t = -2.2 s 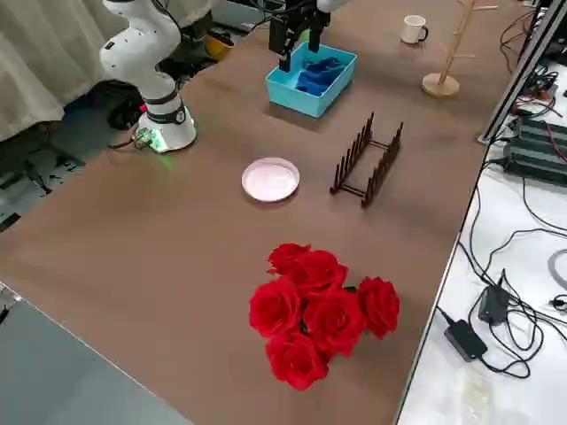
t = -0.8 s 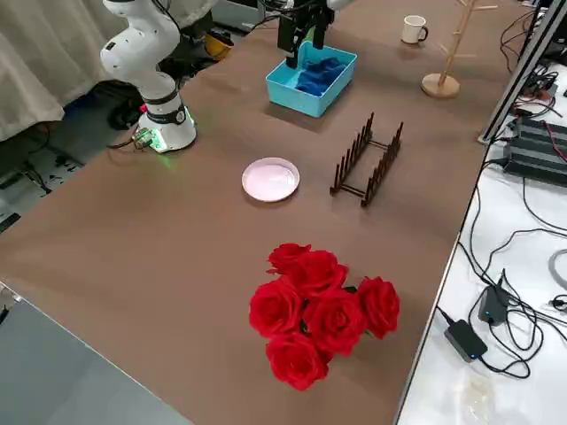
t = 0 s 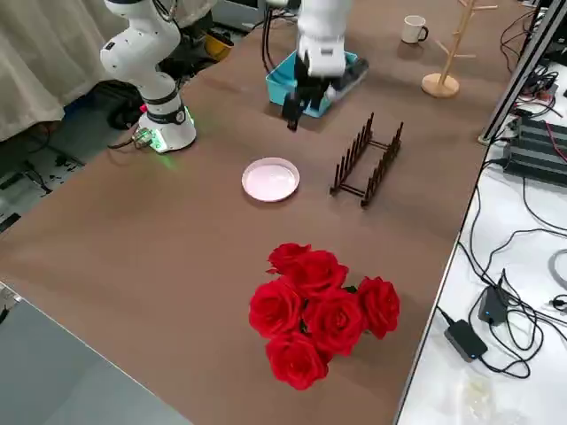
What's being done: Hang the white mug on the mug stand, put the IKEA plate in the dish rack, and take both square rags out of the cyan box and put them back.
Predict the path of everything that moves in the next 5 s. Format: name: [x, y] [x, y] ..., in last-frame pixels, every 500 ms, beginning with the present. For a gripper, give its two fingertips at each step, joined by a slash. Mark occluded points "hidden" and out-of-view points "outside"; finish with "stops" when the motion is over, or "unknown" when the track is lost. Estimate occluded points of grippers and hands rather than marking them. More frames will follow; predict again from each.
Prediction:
white mug: [414, 29] [414, 29] [414, 29] [425, 24] [442, 18] [456, 16] [459, 20] [460, 25] [460, 30] [459, 35] [459, 36]
pink plate: [270, 179] [270, 179] [270, 179] [270, 181] [273, 177] [283, 164] [301, 147] [321, 129] [339, 121] [354, 128] [358, 134]
robot's left gripper: outside [423, 18]/[431, 11] [417, 27]/[422, 24] [427, 21]/[428, 21] [458, 8]/[458, 7] [467, 7]/[468, 6] [469, 8]/[470, 8] [468, 12]/[469, 11] [461, 16]/[472, 11] [452, 11]/[470, 3] outside
robot's right gripper: [293, 128]/[314, 109] [268, 187]/[284, 166] [259, 205]/[272, 187] [258, 210]/[268, 195] [263, 204]/[264, 202] [273, 189]/[273, 189] [285, 146]/[286, 145] [314, 95]/[314, 96] [334, 100]/[334, 100] [350, 107]/[350, 108] [355, 115]/[356, 116]

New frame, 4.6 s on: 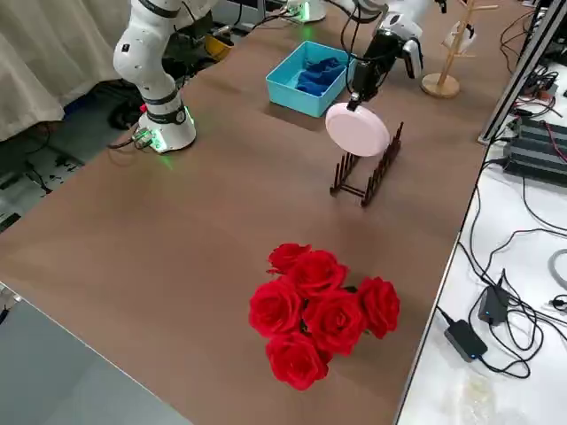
pink plate: [357, 129] [359, 135] [361, 141] [362, 146] [360, 150] [358, 154] [357, 158] [358, 164] stops
dark blue rag: [322, 73] [322, 73] [322, 73] [322, 73] [322, 73] [322, 73] [322, 73] [321, 73] [332, 60] [352, 38] [372, 17]
robot's left gripper: [446, 8]/[465, 0] outside outside [339, 11]/[358, 9] [318, 48]/[338, 45] [323, 70]/[341, 65] [319, 78]/[335, 73] [324, 81]/[331, 78] [329, 79]/[330, 79] [336, 54]/[337, 53] [361, 13]/[362, 13]
robot's right gripper: [351, 109]/[351, 110] [355, 117]/[356, 117] [355, 123]/[355, 123] [356, 127]/[357, 128] [353, 134]/[353, 135] [350, 136]/[351, 136] [349, 138]/[349, 139] [346, 130]/[355, 142] [351, 123]/[361, 137] [355, 105]/[369, 116] [334, 68]/[357, 63]

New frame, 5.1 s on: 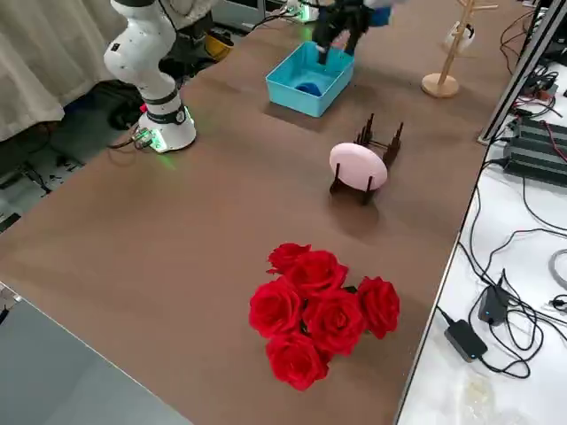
dark blue rag: [376, 12] [379, 22] [382, 31] [390, 30] [405, 15] [414, 13] [415, 32] [419, 24] [423, 15] [428, 7] [429, 18]
blue rag: [308, 89] [308, 89] [308, 89] [308, 89] [308, 89] [308, 89] [308, 89] [310, 87] [311, 85] [313, 83] [326, 73]
robot's left gripper: [370, 6]/[371, 5] outside [396, 22]/[397, 22] [394, 27]/[395, 27] outside [419, 5]/[420, 5] [418, 31]/[419, 31] [412, 41]/[412, 40] [422, 22]/[423, 22] [433, 1]/[434, 1] [432, 14]/[433, 14]
robot's right gripper: [324, 63]/[349, 54] [296, 35]/[323, 17] [297, 44]/[322, 27] [320, 54]/[337, 37] [325, 52]/[340, 40] [311, 66]/[327, 56] [303, 81]/[318, 72] [303, 91]/[316, 83] [308, 90]/[311, 88] [316, 77]/[317, 76] [325, 53]/[326, 53]

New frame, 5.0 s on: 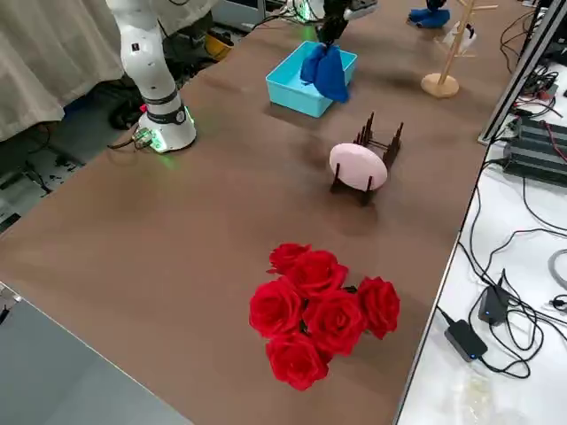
dark blue rag: [429, 18] [421, 13] [413, 7] [398, 10] [371, 24] [345, 38] [327, 54] [322, 74] stops
blue rag: [326, 73] [318, 103] [310, 133] [301, 158] [290, 175] [279, 191] [278, 195] [290, 180] [299, 153] [306, 123] [312, 95]
robot's left gripper: [432, 14]/[433, 14] [428, 38]/[429, 38] [426, 16]/[426, 15] outside outside [344, 18]/[345, 18] [327, 40]/[330, 39] [333, 35]/[346, 30] outside outside outside
robot's right gripper: [325, 53]/[326, 53] [321, 76]/[322, 75] [307, 125]/[308, 124] [298, 149]/[299, 148] [283, 184]/[283, 183] [261, 207]/[261, 206] [275, 197]/[276, 196] [298, 173]/[298, 172] [302, 149]/[302, 148] [310, 106]/[311, 105] [317, 73]/[318, 72]

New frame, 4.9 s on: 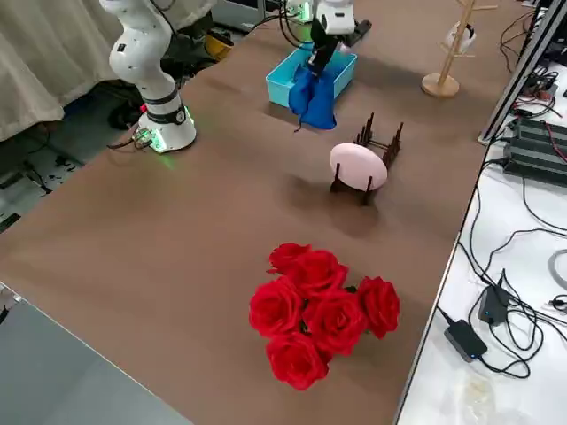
blue rag: [313, 99] [310, 78] [308, 56] [305, 57] [302, 72] [302, 77] [304, 80] stops
robot's right gripper: [315, 80]/[316, 80] [316, 48]/[317, 47] [308, 29]/[309, 29] [301, 47]/[302, 46] [297, 60]/[298, 59] [298, 66]/[312, 60] [332, 70]/[352, 61] [333, 103]/[355, 89] [312, 114]/[329, 96] [306, 69]/[327, 51] [305, 70]/[326, 51]

